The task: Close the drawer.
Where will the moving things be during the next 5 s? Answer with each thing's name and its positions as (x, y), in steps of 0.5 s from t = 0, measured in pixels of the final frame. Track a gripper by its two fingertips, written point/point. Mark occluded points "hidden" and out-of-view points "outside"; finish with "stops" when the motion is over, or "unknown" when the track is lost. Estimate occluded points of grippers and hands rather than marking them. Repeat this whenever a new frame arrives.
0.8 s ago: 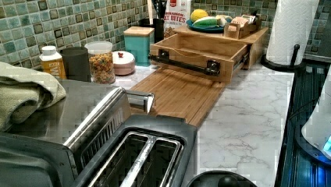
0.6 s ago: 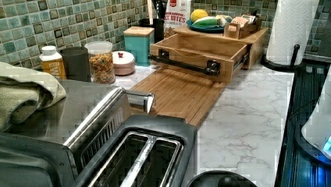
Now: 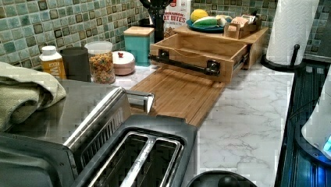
wooden drawer with black handle: (199, 56) (199, 56) (199, 56) (199, 56) (199, 56) (202, 55) (209, 50) (213, 47) (215, 46) stops
black robot gripper: (156, 28)/(159, 28) (154, 43)/(158, 43) (163, 61)/(167, 61) (169, 69)/(172, 69) (171, 71)/(174, 71) (177, 68)/(180, 68) (186, 62)/(189, 62) (192, 57)/(195, 57) (194, 56)/(197, 56) (196, 54)/(199, 54) (197, 53)/(200, 53)

